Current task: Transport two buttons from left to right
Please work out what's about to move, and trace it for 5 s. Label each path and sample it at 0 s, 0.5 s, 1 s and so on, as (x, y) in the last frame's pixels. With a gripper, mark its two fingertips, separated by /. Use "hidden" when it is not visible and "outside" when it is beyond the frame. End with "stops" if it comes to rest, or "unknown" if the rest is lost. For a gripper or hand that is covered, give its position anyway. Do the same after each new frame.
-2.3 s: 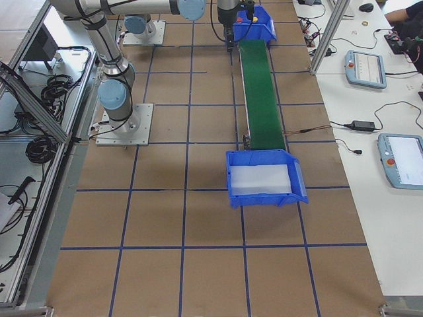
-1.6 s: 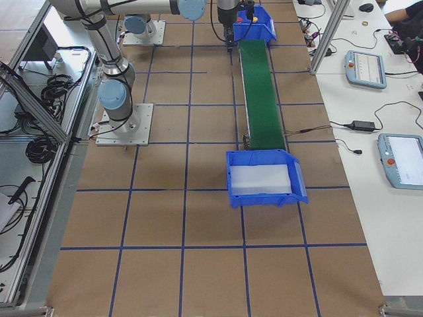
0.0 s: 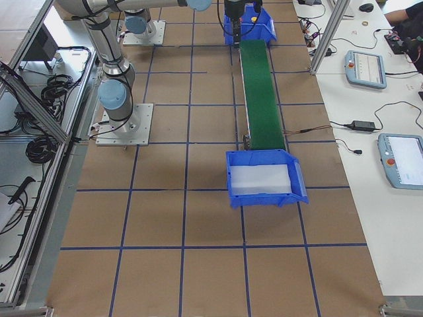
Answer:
right gripper: (256, 14)/(259, 14) (255, 14)/(259, 14) (255, 15)/(258, 15) (255, 15)/(258, 15) (254, 16)/(257, 16) (254, 16)/(257, 16) (254, 16)/(257, 16) (254, 16)/(257, 16) (254, 17)/(257, 17) (250, 18)/(253, 18) (245, 19)/(247, 18)

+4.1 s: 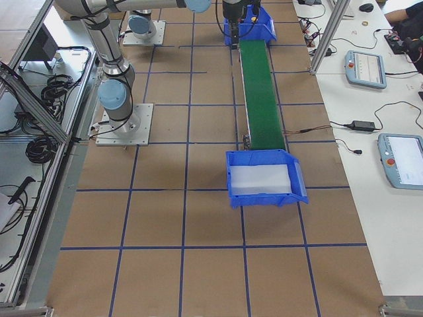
right gripper: (254, 17)/(257, 17) (249, 18)/(252, 18) (244, 19)/(246, 18) (240, 19)/(242, 18) (239, 16)/(241, 15) (245, 24)/(246, 22) (250, 33)/(251, 29) (254, 39)/(255, 35) (254, 37)/(255, 34) (254, 30)/(255, 27) (254, 22)/(256, 20)

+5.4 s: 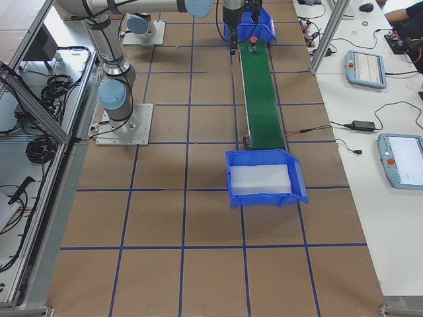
red push button: (253, 44) (253, 46) (254, 48) (254, 49) (254, 51) (254, 52) (254, 54) (255, 56) (255, 57) (255, 59) (256, 61)
yellow push button: hidden hidden hidden hidden hidden hidden (252, 25) (252, 30) (252, 39) (252, 42) (253, 44)
right gripper: (254, 22)/(256, 20) (254, 23)/(256, 20) (254, 23)/(255, 21) (254, 24)/(255, 21) (253, 24)/(255, 21) (253, 24)/(254, 21) (252, 25)/(253, 22) (252, 30)/(253, 26) (252, 39)/(253, 35) (252, 36)/(253, 32) (252, 30)/(253, 27)

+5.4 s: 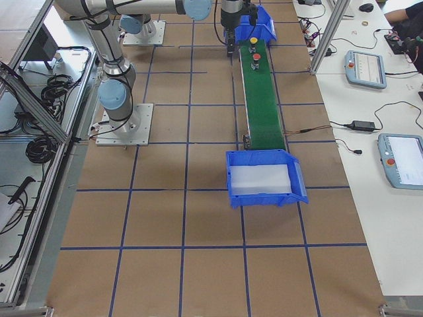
red push button: (256, 62) (256, 63) (256, 65) (257, 66) (257, 68) (257, 70) (258, 72) (258, 74) (258, 75) stops
yellow push button: (253, 45) (253, 47) (254, 48) (254, 50) (254, 52) (254, 53) (254, 55) (254, 56) (255, 58) stops

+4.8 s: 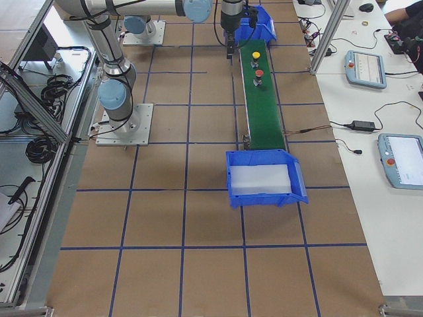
red push button: (258, 78) (259, 80) (259, 82) (259, 83) (259, 85) (260, 86) (260, 88) (260, 91) (260, 93) hidden hidden
yellow push button: (255, 60) (255, 62) (256, 63) (256, 65) (256, 66) (256, 68) (257, 70) (257, 71) (258, 73) hidden hidden
left gripper: (229, 59)/(231, 50) (229, 59)/(231, 50) (229, 59)/(231, 50) (229, 59)/(231, 50) (229, 59)/(231, 50) (229, 59)/(231, 50) (236, 70)/(233, 60) (244, 82)/(236, 70) (252, 94)/(239, 81) (258, 105)/(243, 95) (265, 115)/(246, 108)

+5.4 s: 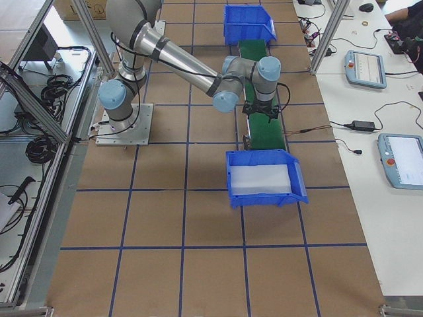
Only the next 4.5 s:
left gripper: (270, 122)/(249, 118) (270, 122)/(249, 119) (271, 122)/(250, 121) (272, 122)/(251, 122) (272, 121)/(251, 122) (272, 119)/(252, 122) (274, 118)/(255, 122) (275, 116)/(257, 122) stops

